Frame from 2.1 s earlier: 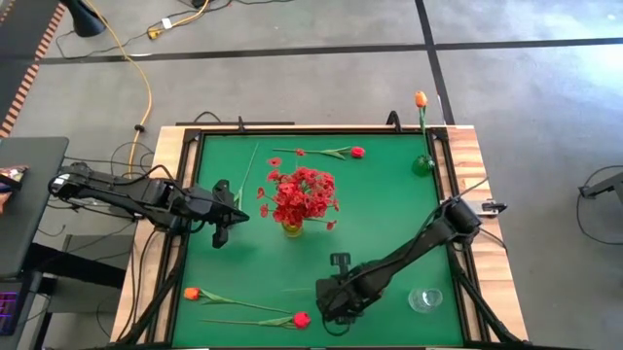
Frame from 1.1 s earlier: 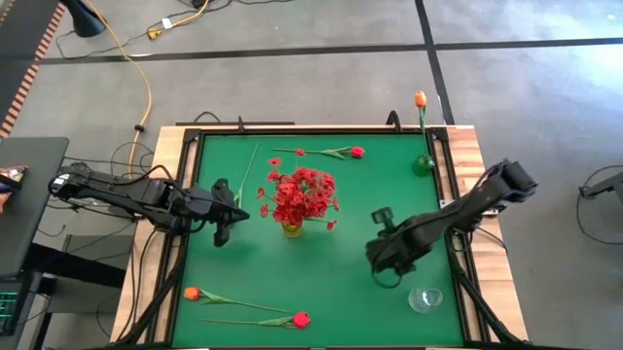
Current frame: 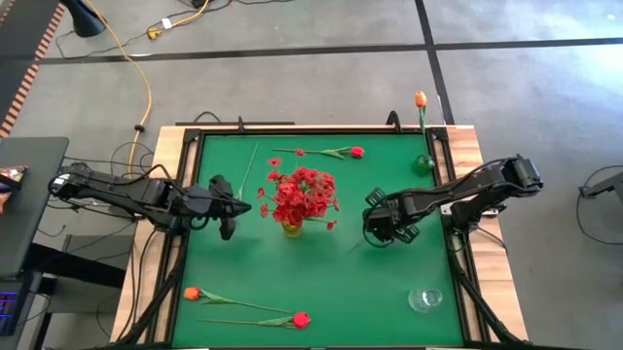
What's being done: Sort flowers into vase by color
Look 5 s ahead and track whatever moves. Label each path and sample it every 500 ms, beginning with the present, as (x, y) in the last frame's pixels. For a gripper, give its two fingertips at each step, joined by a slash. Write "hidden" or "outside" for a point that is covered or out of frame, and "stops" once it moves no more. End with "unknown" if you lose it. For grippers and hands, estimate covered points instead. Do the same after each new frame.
orange tulip: (381, 220) (375, 214) (374, 214) (374, 214) (375, 216) (376, 218) (382, 171) (414, 134) (445, 124) (462, 127) (462, 127)
robot's left gripper: (251, 208)/(251, 208) (251, 215)/(251, 215) (251, 218)/(251, 218) (251, 218)/(251, 218) (251, 217)/(251, 217) (251, 214)/(251, 214) (251, 207)/(251, 207) (251, 199)/(251, 199) (254, 189)/(254, 189) (254, 179)/(254, 179) (254, 178)/(254, 178)
robot's right gripper: (386, 219)/(384, 216) (382, 230)/(386, 220) (376, 222)/(386, 225) (364, 215)/(373, 218) (367, 216)/(373, 219) (374, 220)/(375, 221) (379, 182)/(380, 182) (411, 142)/(412, 142) (445, 129)/(445, 130) (457, 132)/(457, 132) (459, 129)/(459, 129)

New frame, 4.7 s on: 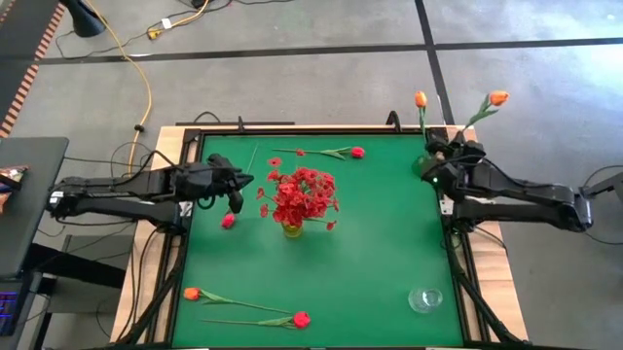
orange tulip: (465, 127) (460, 126) (457, 126) (458, 125) (450, 126) (442, 127) stops
robot's right gripper: (459, 132)/(459, 132) (457, 129)/(457, 129) (453, 127)/(453, 128) (456, 127)/(456, 127) (446, 129)/(446, 129) (436, 133)/(437, 134) (435, 133)/(437, 134) (425, 132)/(433, 133) (405, 133)/(415, 131) (379, 151)/(389, 147) (366, 179)/(374, 173)

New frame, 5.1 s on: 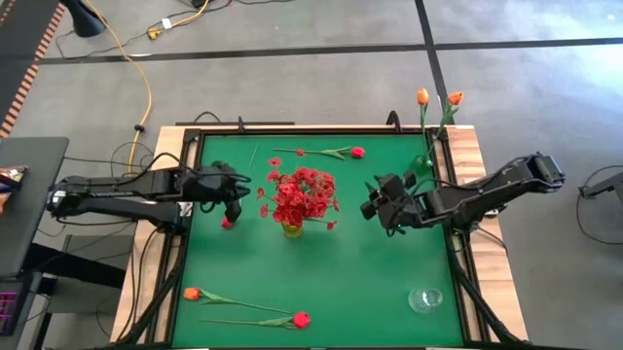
orange tulip: (232, 300) (232, 300) (232, 300) (232, 300) (232, 300) (231, 300) (224, 284) (212, 248) (223, 196) (238, 170) (263, 158)
robot's left gripper: (250, 192)/(250, 192) (247, 211)/(248, 216) (227, 272)/(222, 281) (235, 297)/(230, 306) (245, 298)/(240, 311) (241, 298)/(239, 304) (243, 283)/(243, 283) (227, 254)/(227, 254) (232, 186)/(232, 186) (243, 147)/(243, 147) (272, 137)/(272, 137)
robot's right gripper: (365, 182)/(373, 176) (361, 204)/(368, 196) (362, 201)/(369, 194) (364, 202)/(370, 194) (367, 204)/(373, 196) (367, 203)/(373, 196) (366, 197)/(373, 190) (361, 191)/(368, 183) (359, 188)/(366, 180) (351, 165)/(356, 155) (355, 147)/(359, 138)

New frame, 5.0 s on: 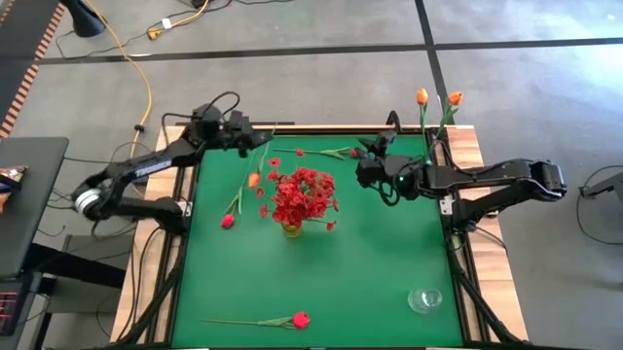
orange tulip: (263, 158) (287, 156) (310, 157) (317, 157) (318, 157) (319, 157) (329, 157) (370, 113) (410, 121) (435, 121) (441, 124)
robot's left gripper: (272, 137)/(272, 137) (300, 137)/(300, 137) (321, 144)/(321, 144) (325, 152)/(325, 152) (325, 153)/(325, 153) (325, 155)/(326, 154) (315, 126)/(315, 123) (314, 121)/(314, 120) (287, 120)/(289, 122) (271, 140)/(274, 142) (271, 142)/(275, 145)
robot's right gripper: (355, 147)/(359, 138) (348, 149)/(350, 139) (335, 147)/(334, 139) (329, 142)/(328, 136) (327, 144)/(327, 140) (326, 145)/(326, 144) (333, 153)/(333, 152) (363, 123)/(364, 122) (400, 133)/(401, 133) (427, 133)/(428, 133) (432, 133)/(433, 133)

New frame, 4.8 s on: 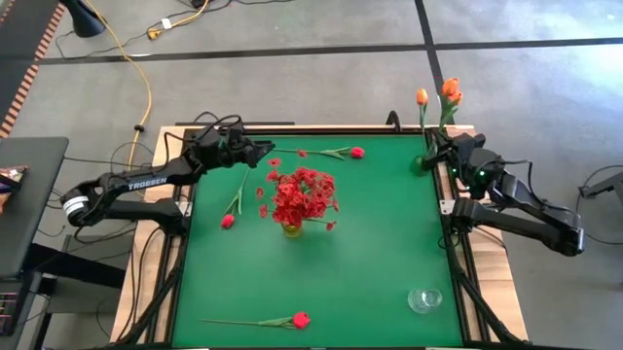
orange tulip: (441, 122) (441, 126) (442, 127) (442, 127) (442, 126) (441, 125) (439, 126) (437, 127) (435, 128) (432, 131) (428, 135)
orange tulip: (423, 126) (423, 126) (423, 126) (423, 126) (423, 126) (424, 127) (424, 128) (424, 129) (423, 130) (419, 134) (416, 137)
robot's right gripper: (434, 131)/(435, 131) (434, 133)/(435, 133) (435, 132)/(436, 132) (436, 132)/(437, 132) (436, 132)/(437, 132) (434, 130)/(434, 130) (431, 136)/(432, 136) (430, 140)/(432, 140) (429, 140)/(434, 139) (426, 140)/(434, 139) (421, 146)/(431, 143)

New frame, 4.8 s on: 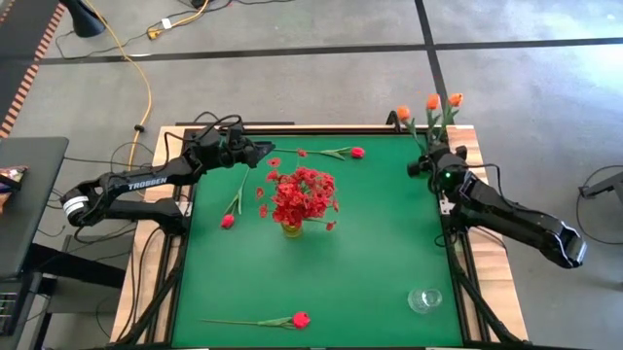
orange tulip: (429, 133) (425, 138) (421, 142) stops
red tulip: (323, 152) (323, 152) (323, 152) (323, 152) (323, 152) (323, 152) (323, 152) (323, 152) (323, 152) (323, 144) (323, 119)
robot's left gripper: (272, 143)/(275, 146) (272, 143)/(275, 146) (272, 146)/(275, 148) (272, 151)/(276, 154) (272, 161)/(275, 165) (269, 176)/(273, 183) (278, 151)/(281, 160) (286, 145)/(286, 154) (282, 152)/(282, 159) (282, 153)/(282, 153) (281, 127)/(281, 127)
robot's right gripper: (421, 145)/(430, 142) (421, 144)/(433, 141) (415, 150)/(426, 145) (410, 158)/(419, 155) (394, 180)/(400, 177) (383, 202)/(387, 197) (375, 227)/(378, 220) (371, 237)/(375, 231) (370, 237)/(373, 231) (370, 237)/(373, 231) (369, 232)/(372, 226)

